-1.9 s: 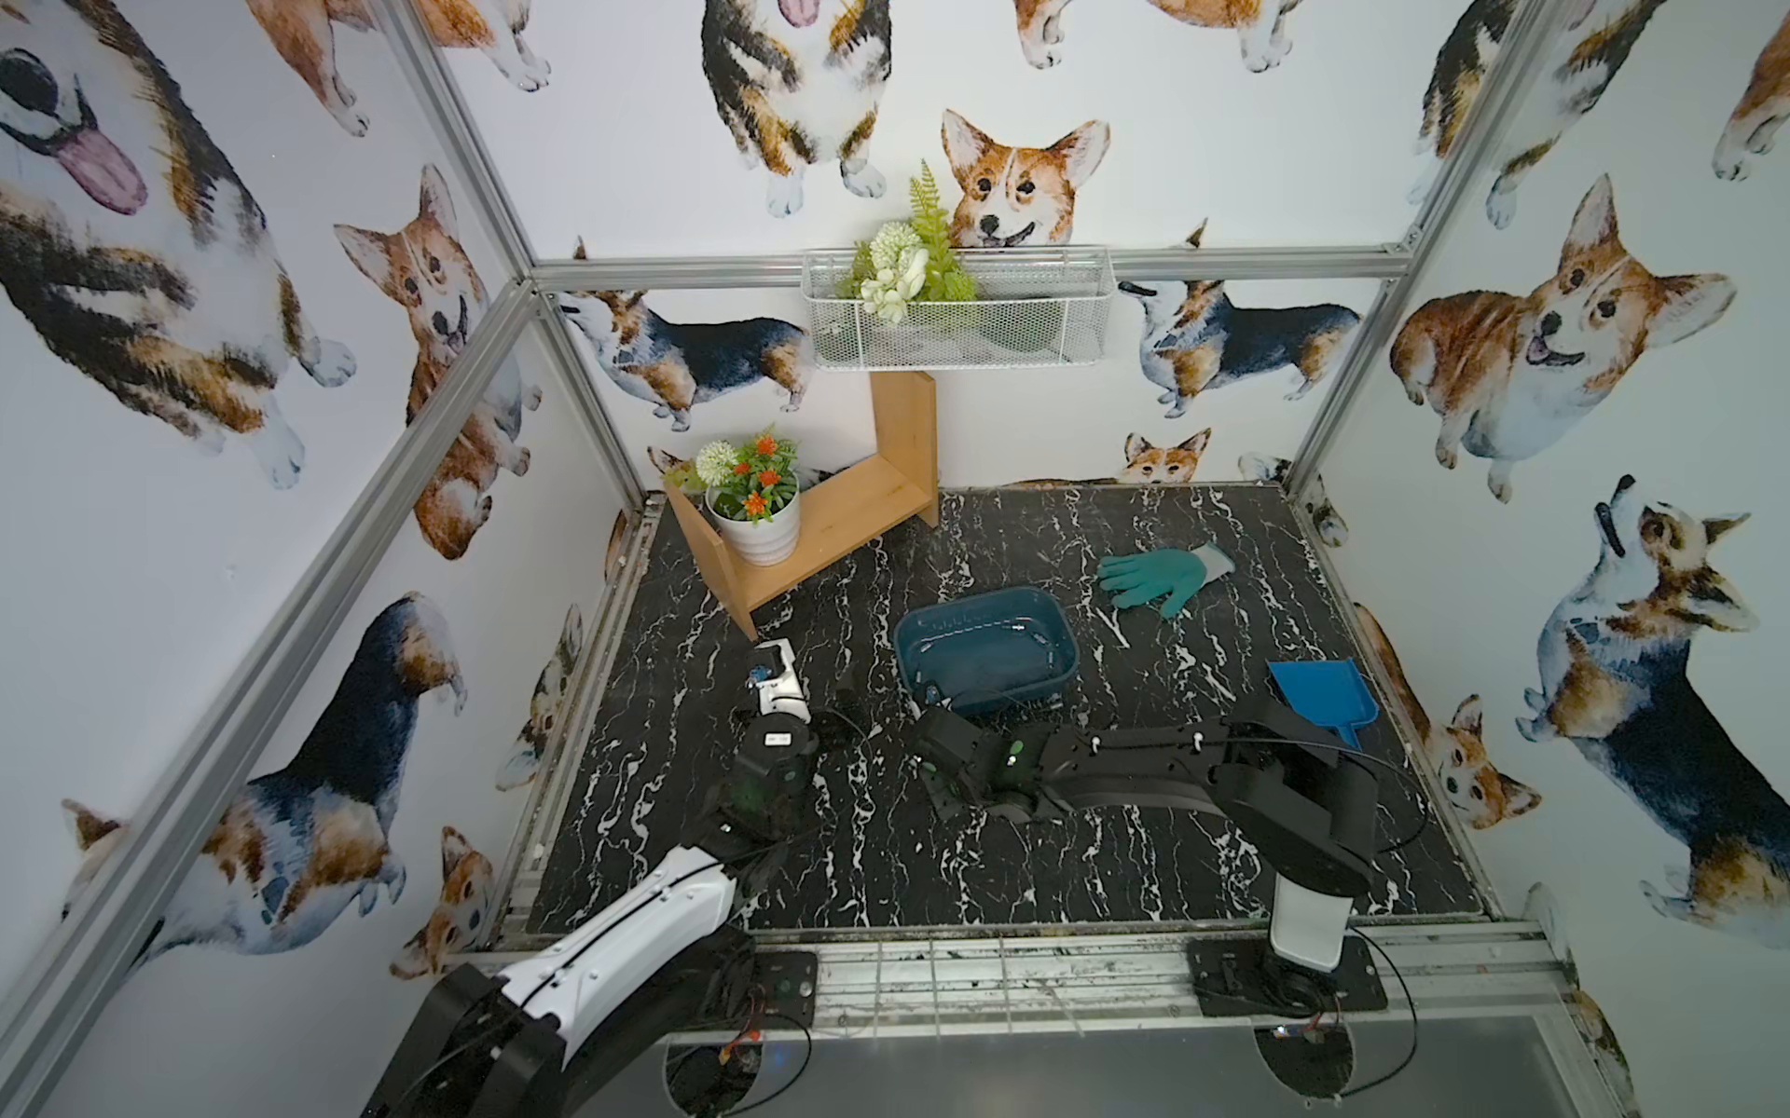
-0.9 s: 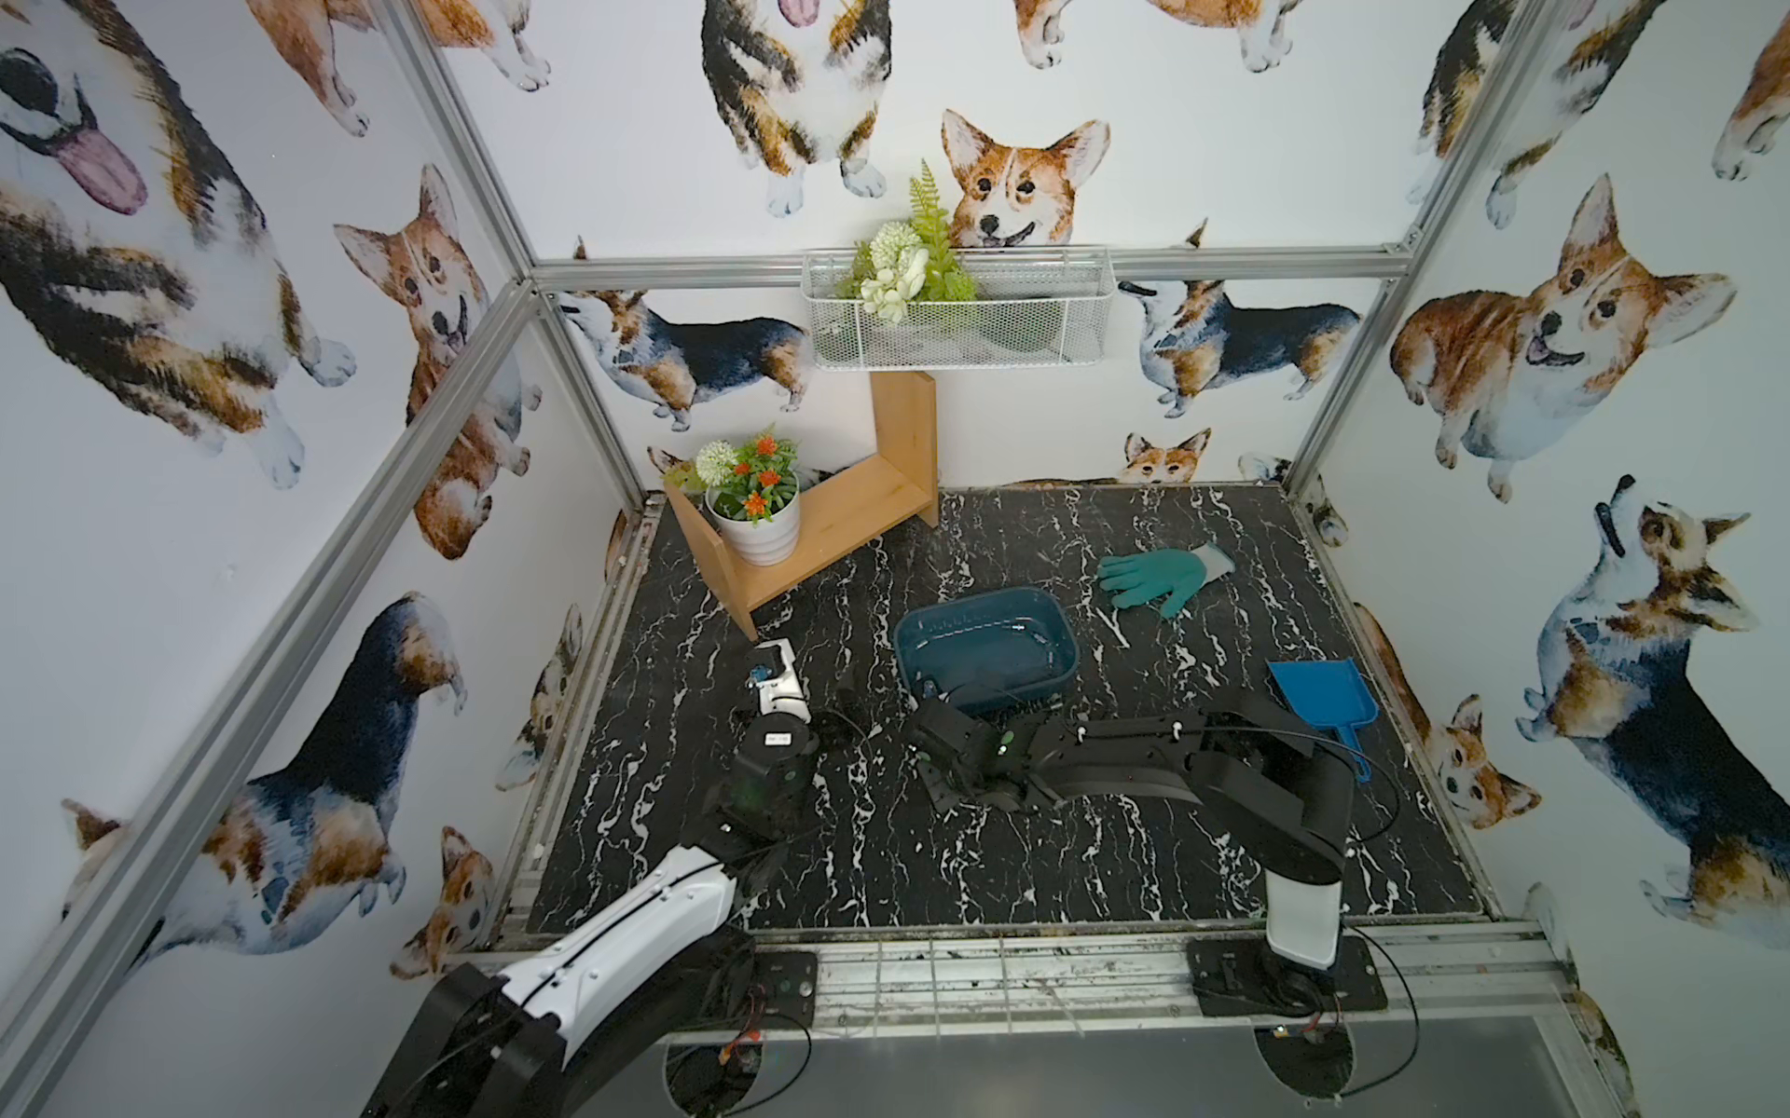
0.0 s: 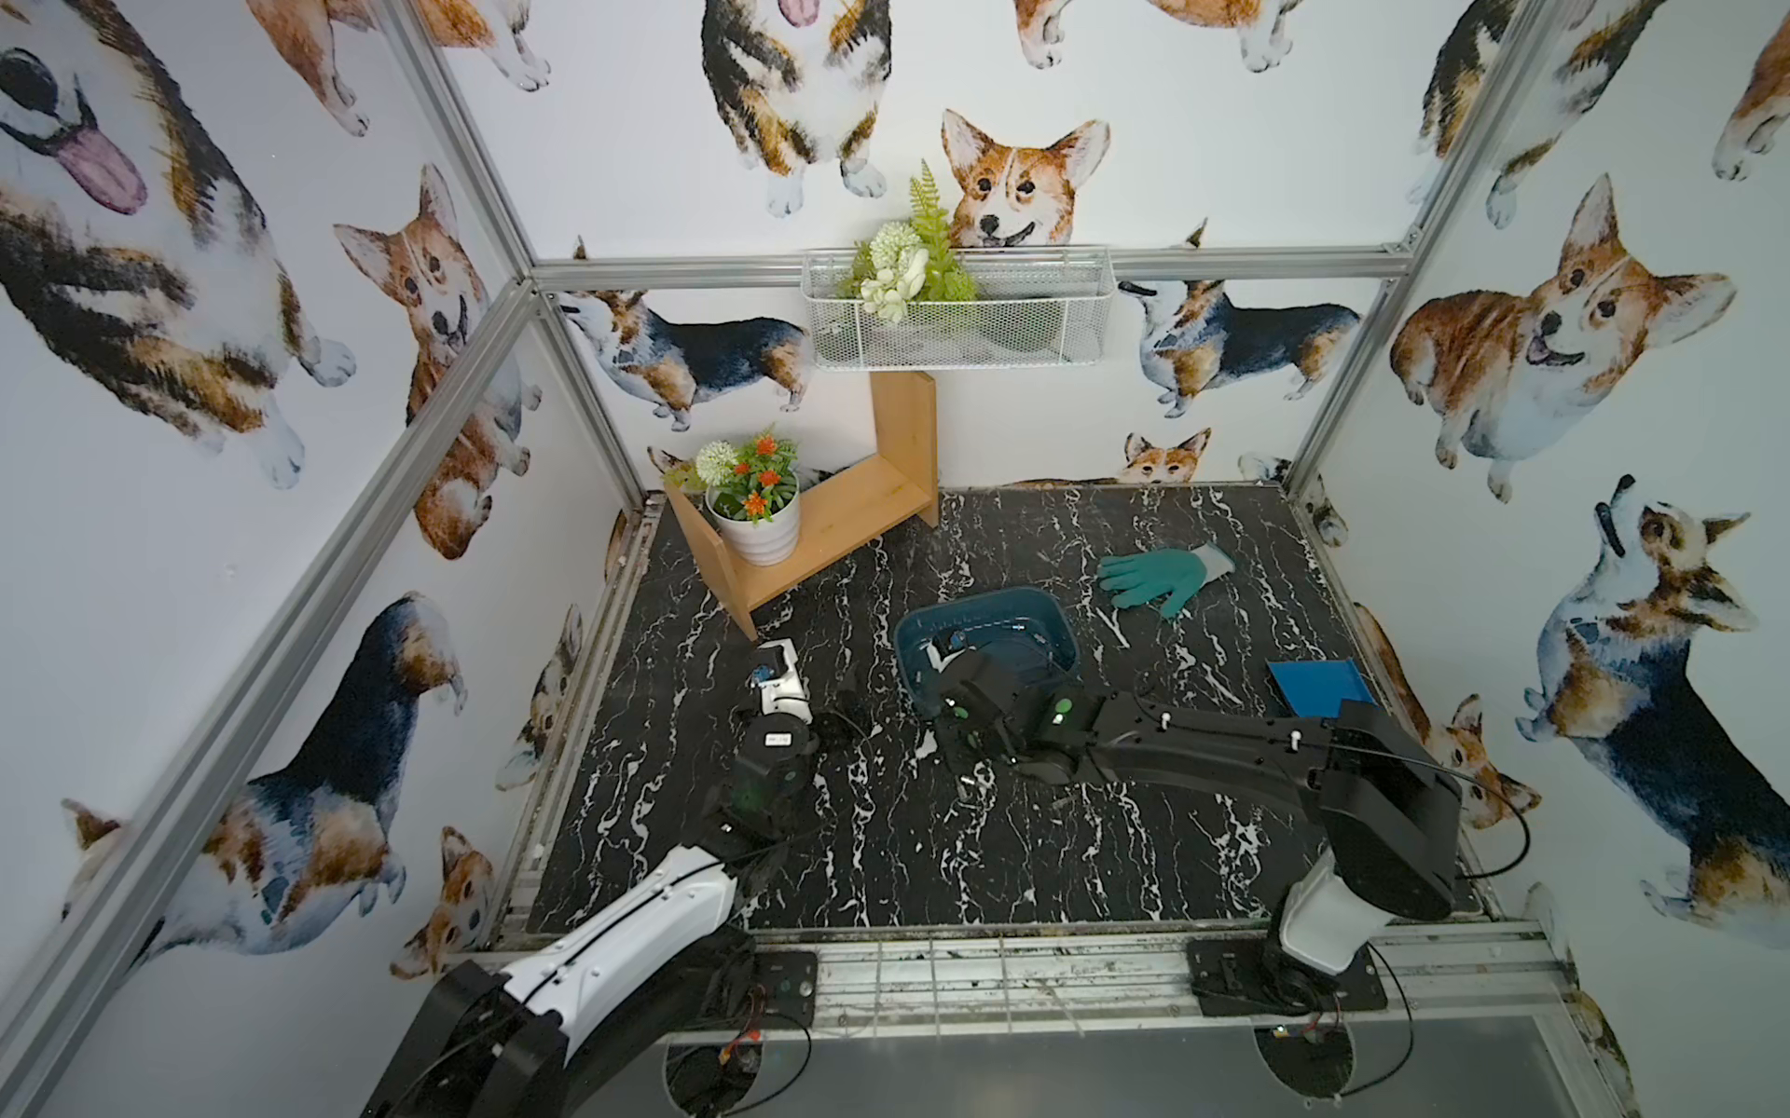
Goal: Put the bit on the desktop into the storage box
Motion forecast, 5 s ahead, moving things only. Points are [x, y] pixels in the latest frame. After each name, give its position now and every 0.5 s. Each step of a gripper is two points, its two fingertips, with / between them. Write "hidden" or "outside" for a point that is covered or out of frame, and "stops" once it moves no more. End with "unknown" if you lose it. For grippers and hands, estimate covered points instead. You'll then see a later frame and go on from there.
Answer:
right gripper: [957, 771]/[948, 763] [998, 690]/[992, 682] [993, 660]/[986, 641] [997, 704]/[988, 681] [1041, 783]/[1032, 760] [1066, 799]/[1060, 777] [1035, 804]/[1027, 784] [1004, 805]/[993, 787] [990, 807]/[978, 790] stops

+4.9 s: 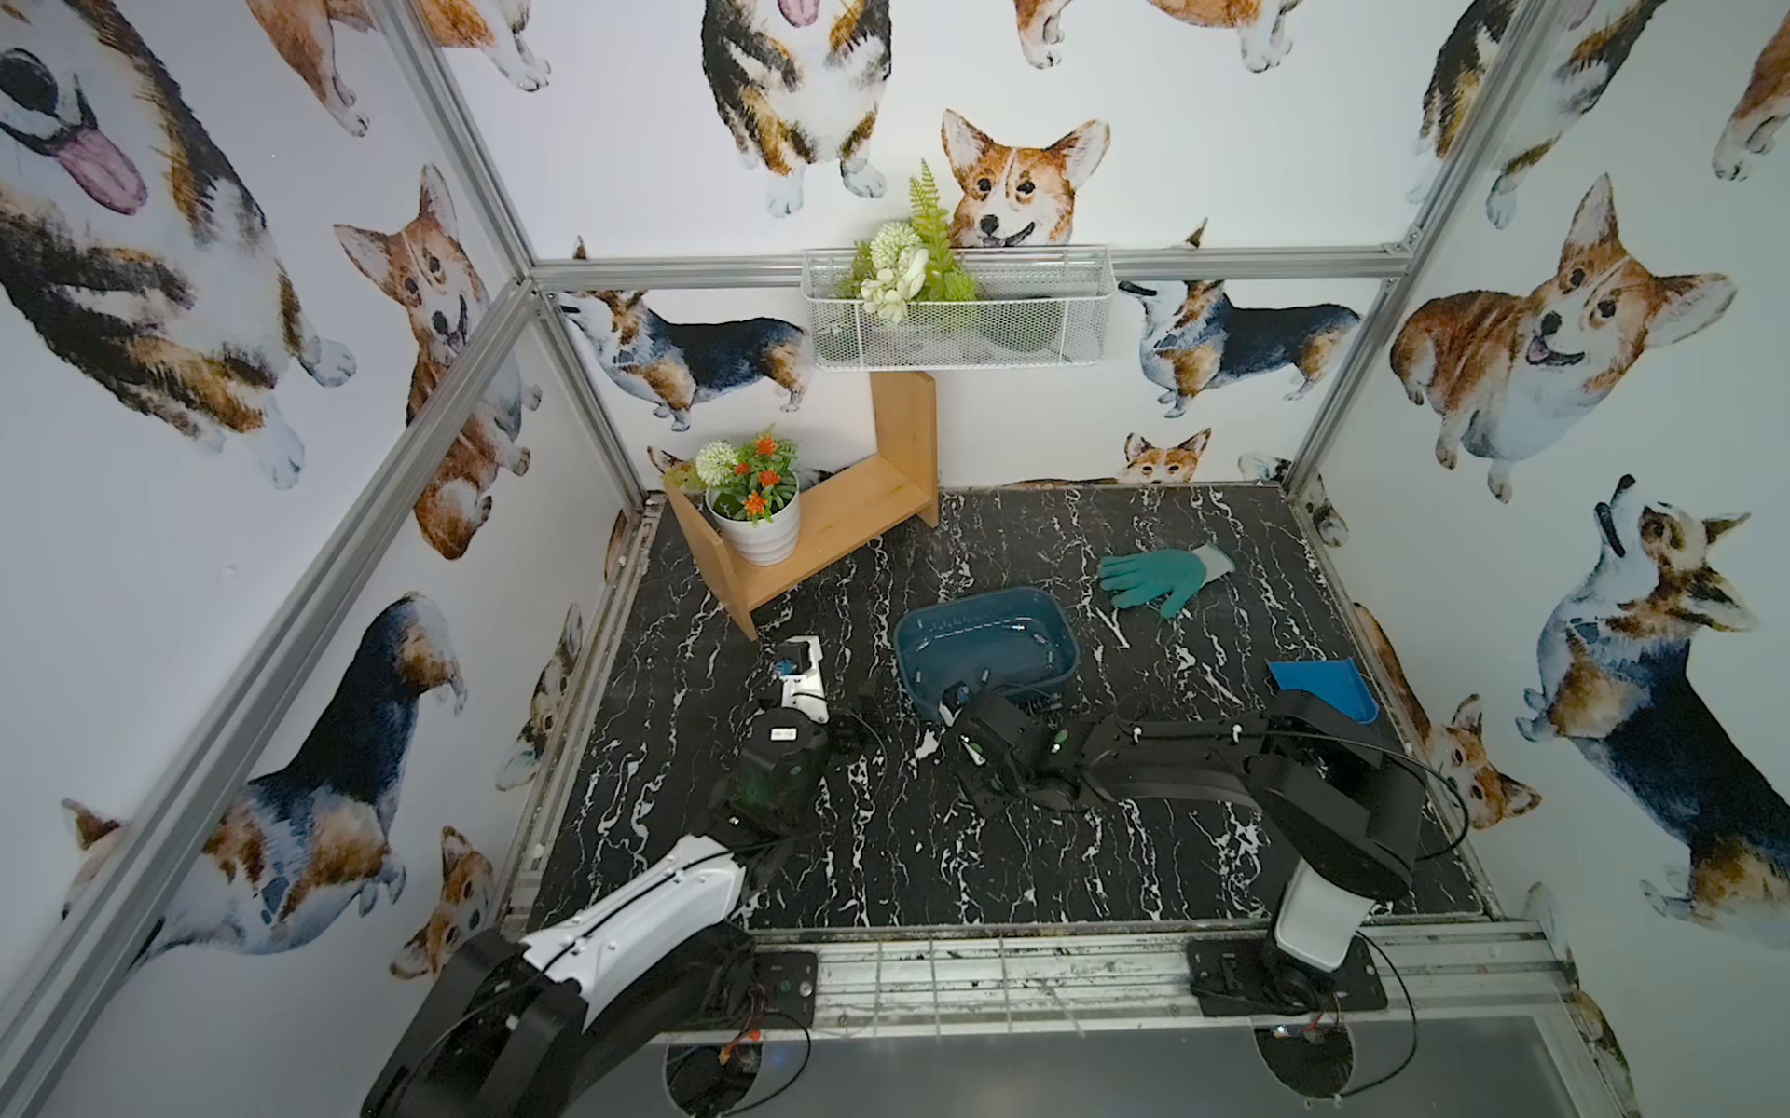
left gripper: [881, 724]/[870, 702] [881, 724]/[870, 702] [879, 720]/[868, 698] [884, 713]/[873, 690] [915, 763]/[909, 741] [968, 784]/[967, 762] [1026, 817]/[1028, 795] [1040, 831]/[1043, 811] stops
right gripper: [982, 805]/[973, 797] [984, 799]/[976, 791] [998, 719]/[992, 711] [1004, 657]/[996, 634] [1038, 682]/[1032, 657] [1056, 675]/[1055, 650] [1078, 678]/[1080, 653] [1087, 679]/[1090, 654] stops

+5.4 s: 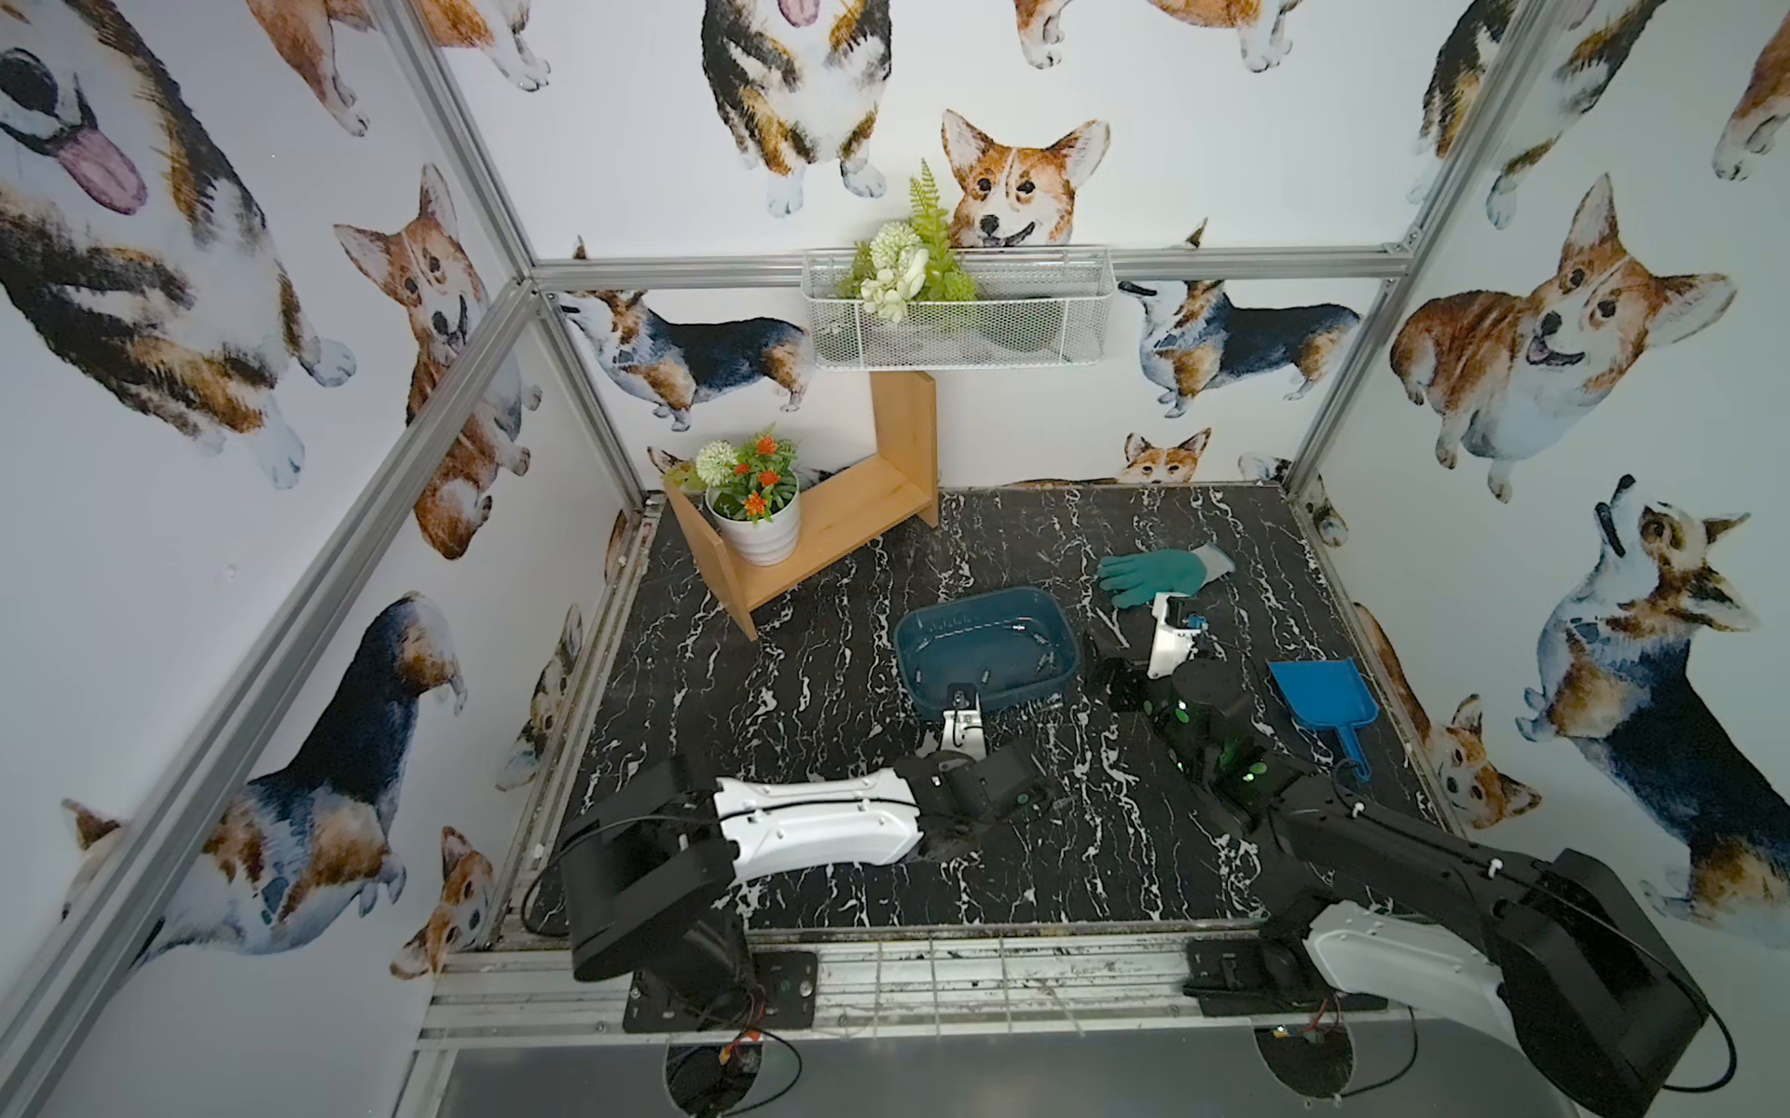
left gripper: [1041, 794]/[1043, 785] [1009, 717]/[1009, 709] [986, 664]/[984, 651] [966, 667]/[958, 646] [916, 735]/[910, 712] [900, 738]/[889, 716] stops
right gripper: [1094, 679]/[1096, 654] [1094, 679]/[1096, 654] [1094, 680]/[1096, 655] [1088, 691]/[1091, 666] [1065, 752]/[1066, 727] [1049, 808]/[1049, 785] [1044, 821]/[1043, 798] [1042, 823]/[1040, 801] [1044, 827]/[1040, 806] [1051, 833]/[1045, 815] [1056, 840]/[1048, 824]

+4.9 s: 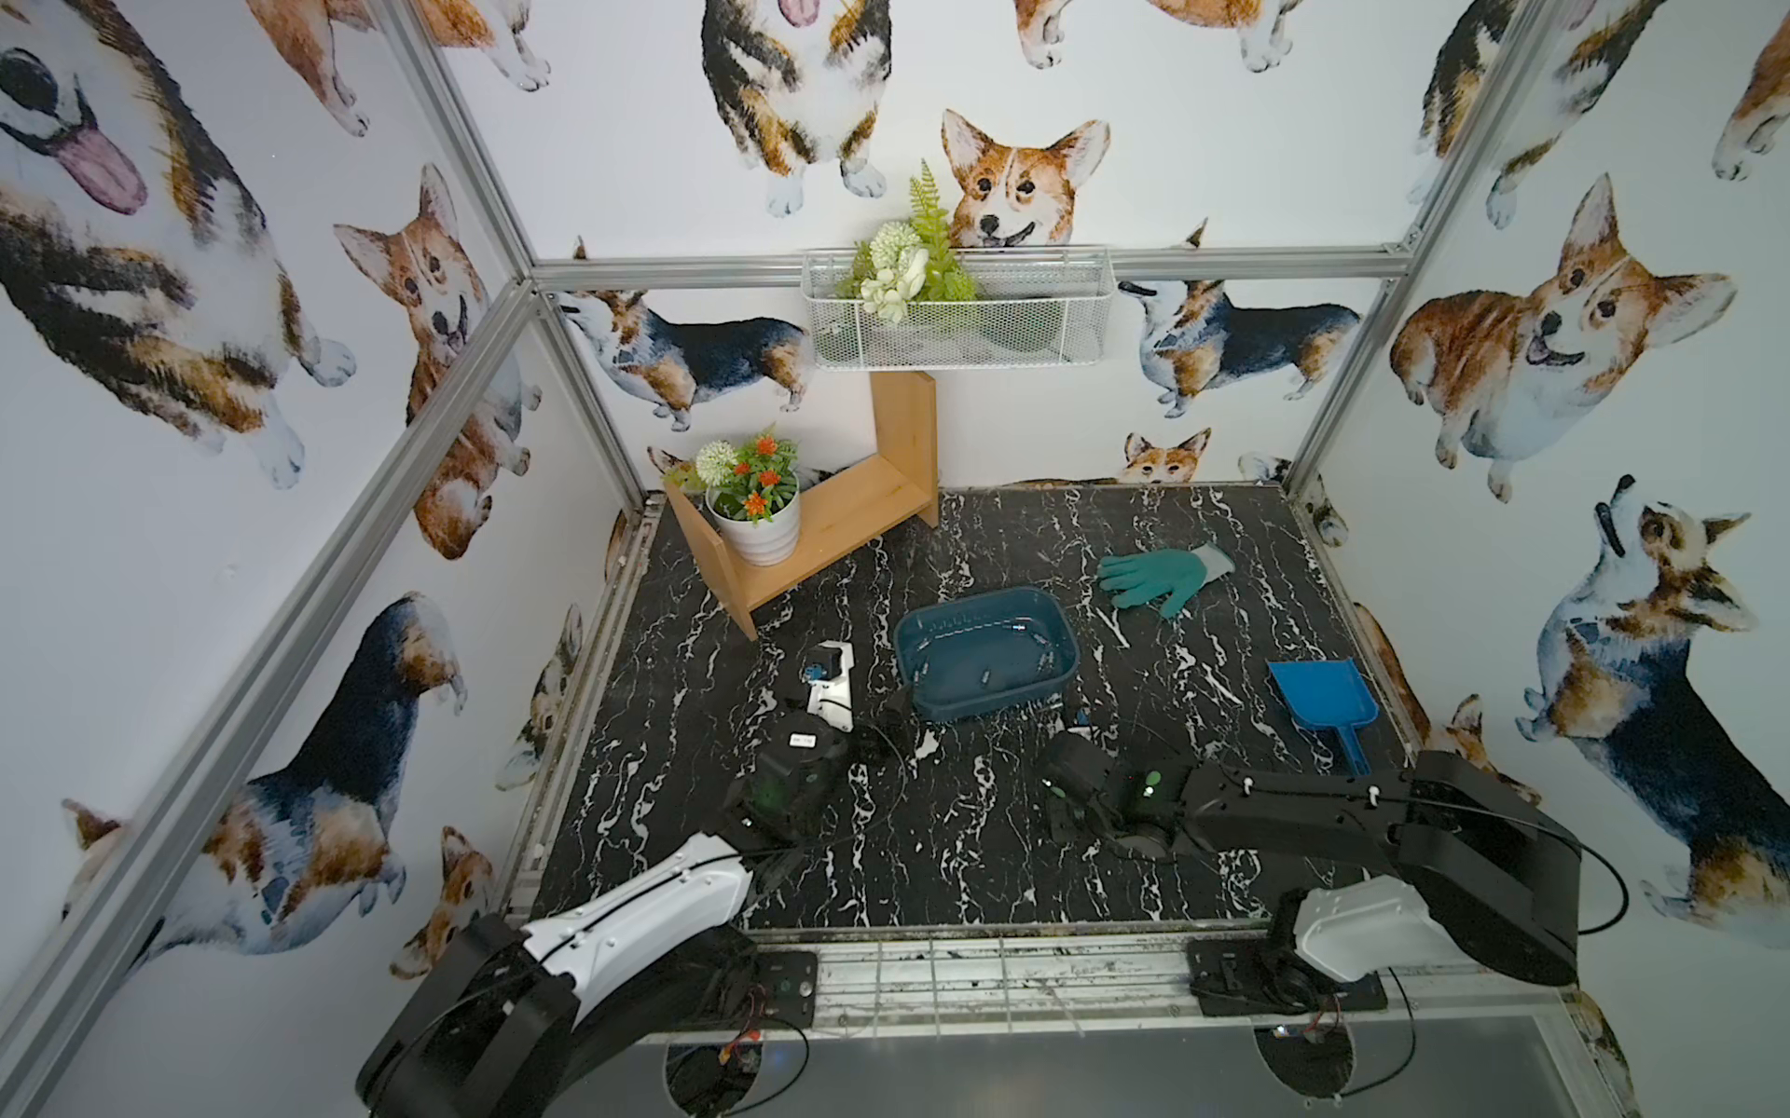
right gripper: [1057, 838]/[1049, 822] [1054, 844]/[1046, 831] [1053, 822]/[1045, 813] [1037, 719]/[1031, 710] [996, 662]/[989, 649] [1029, 690]/[1020, 668] [1057, 723]/[1048, 702] [1062, 740]/[1051, 720] stops

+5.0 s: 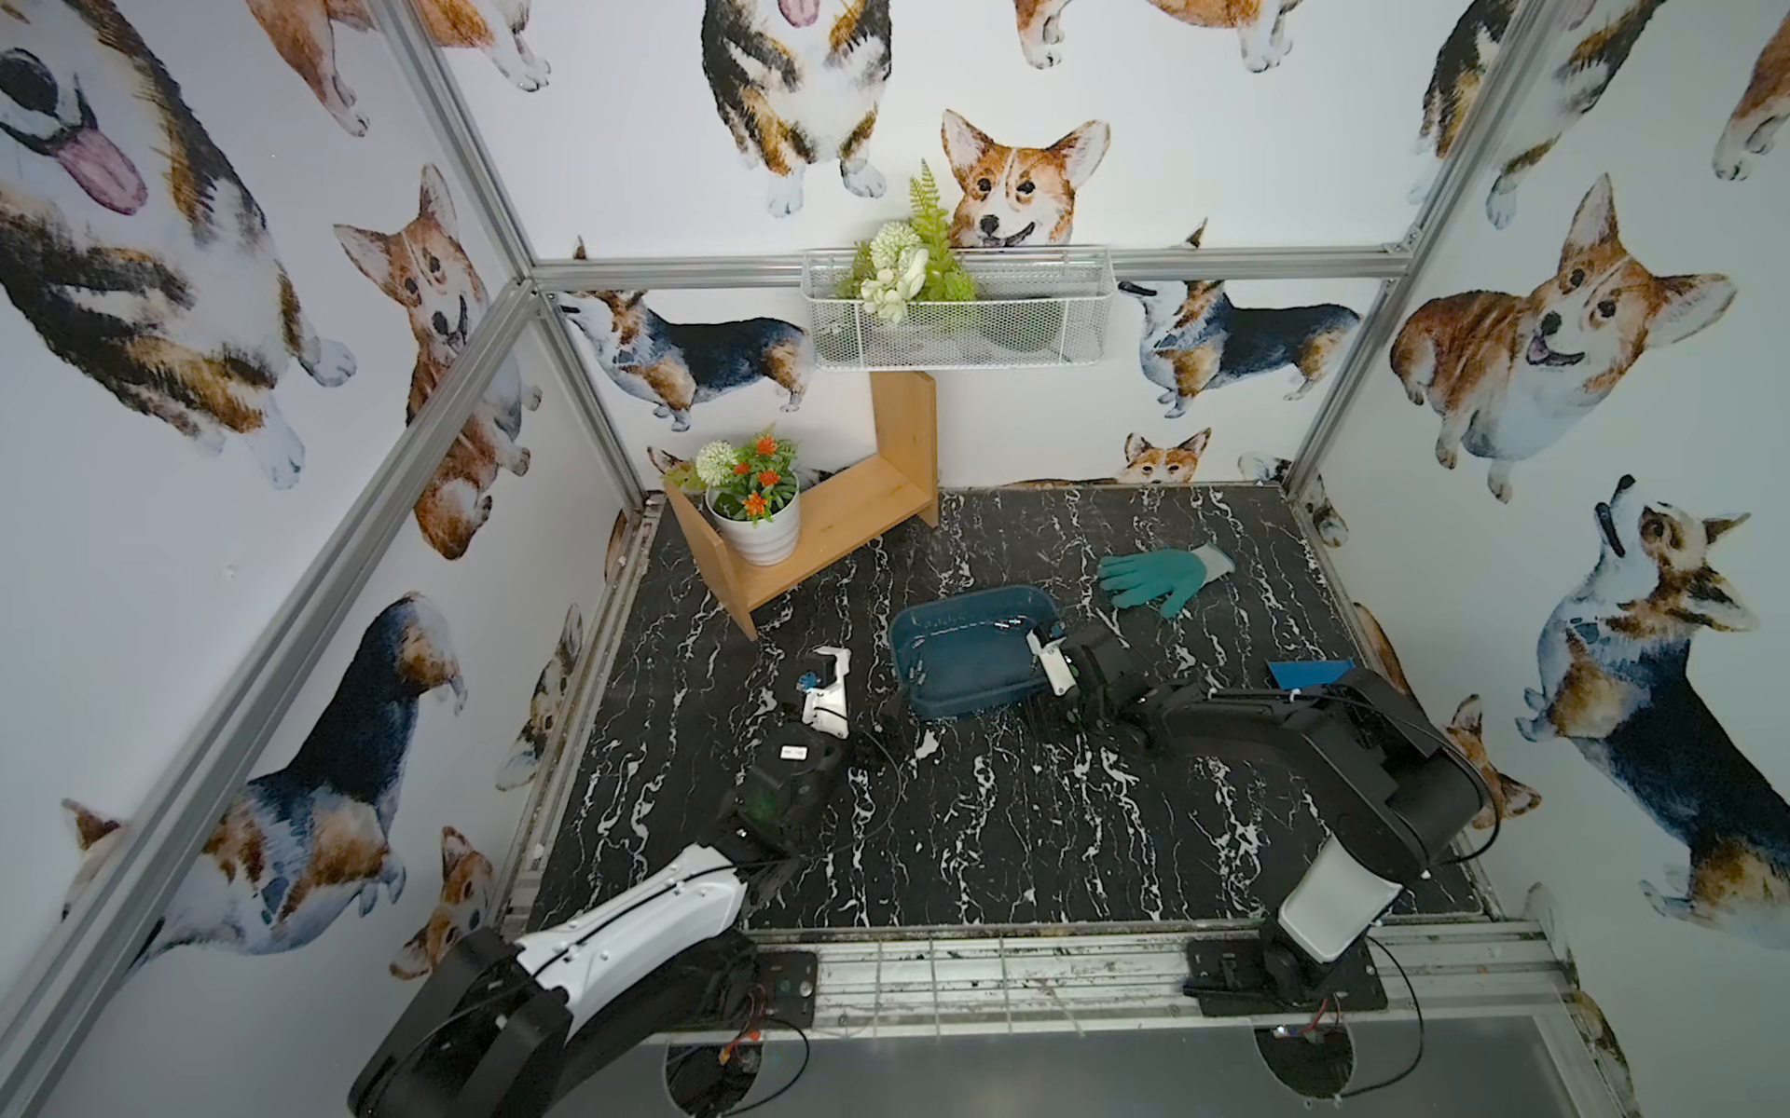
left gripper: [892, 741]/[881, 718] [892, 741]/[881, 718] [892, 741]/[881, 718] [892, 741]/[881, 718] [892, 741]/[881, 718] [891, 741]/[879, 718] [890, 741]/[878, 718] [888, 741]/[877, 718] [885, 742]/[874, 719] [874, 742]/[861, 721] [857, 730]/[842, 712]
right gripper: [1049, 738]/[1038, 721] [1063, 760]/[1052, 743] [1064, 763]/[1053, 747] [1063, 765]/[1053, 754] [1060, 767]/[1051, 759] [1058, 764]/[1050, 756] [1057, 761]/[1049, 753] [1021, 717]/[1014, 709] [979, 669]/[971, 655] [1001, 670]/[992, 645] [1083, 692]/[1081, 665]

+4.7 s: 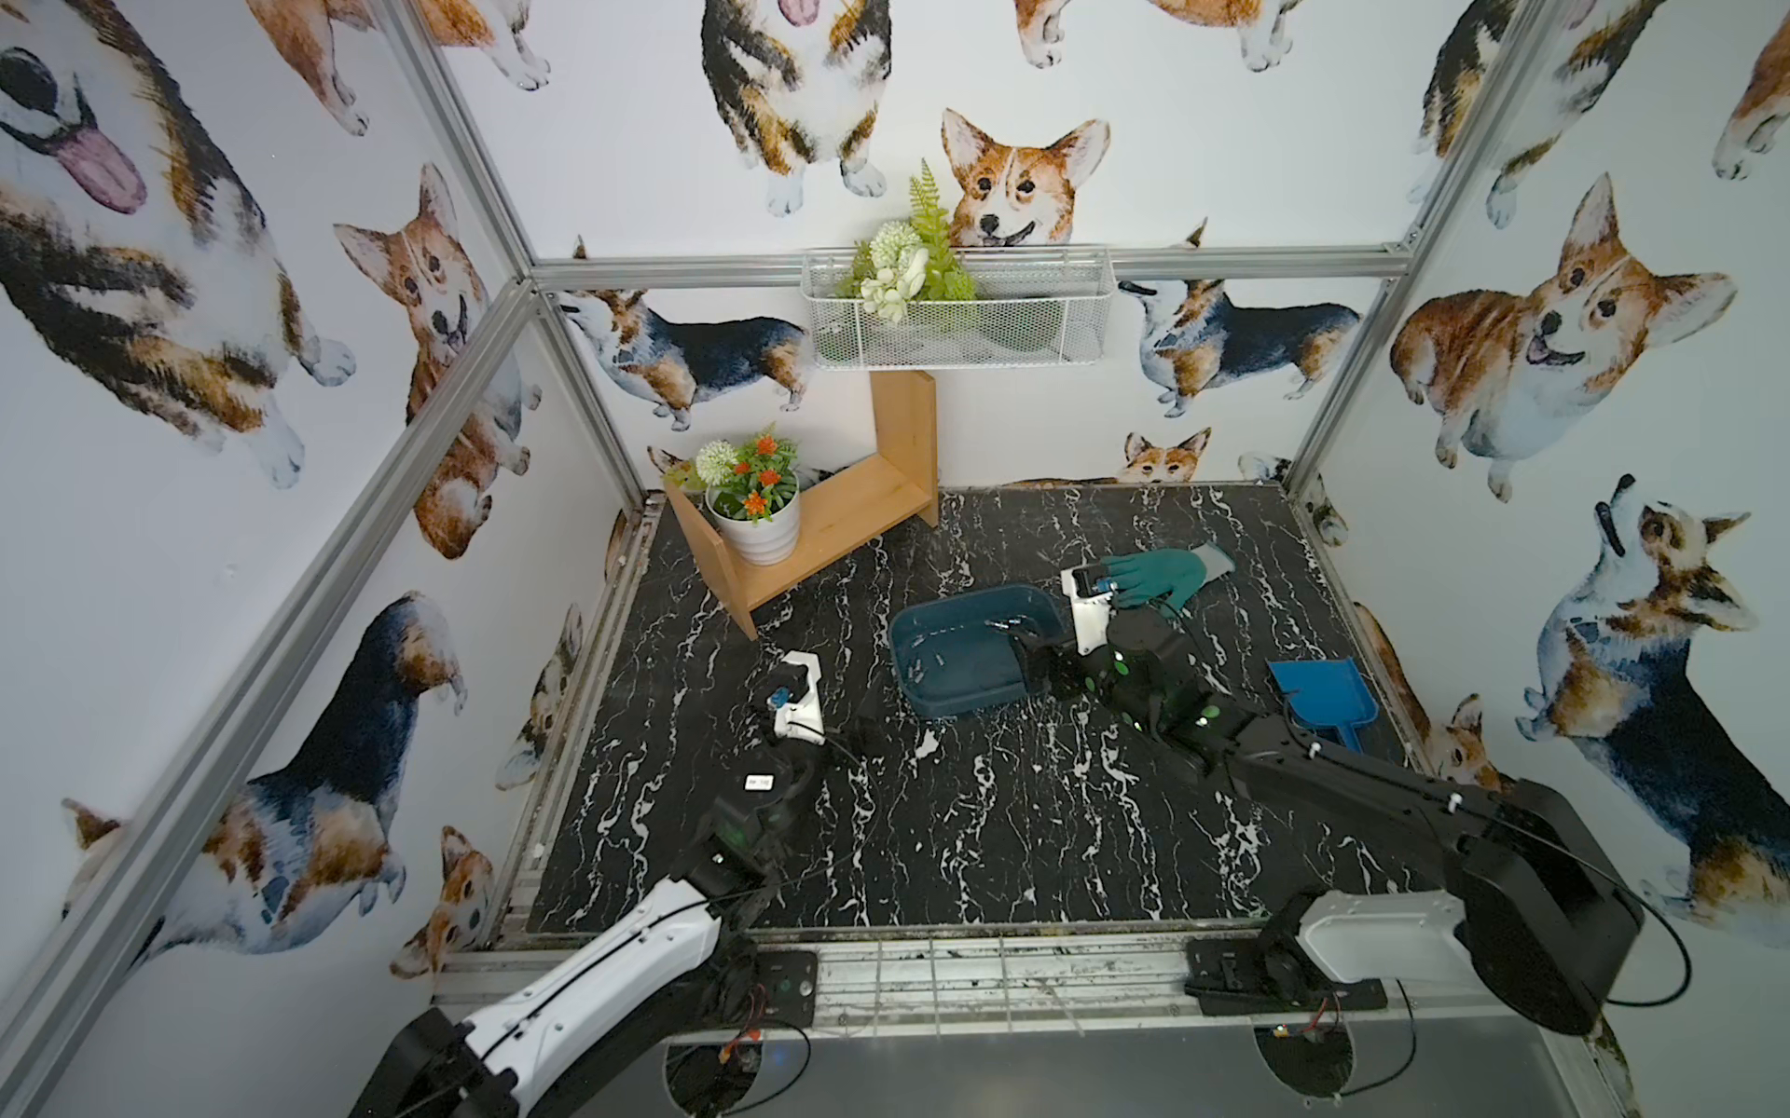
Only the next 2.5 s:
left gripper: [870, 741]/[856, 721] [849, 722]/[832, 705] [803, 704]/[784, 693] [782, 683]/[762, 675] stops
right gripper: [1024, 676]/[1015, 651] [1123, 703]/[1125, 675] [1169, 701]/[1179, 676] [1193, 699]/[1208, 676] stops

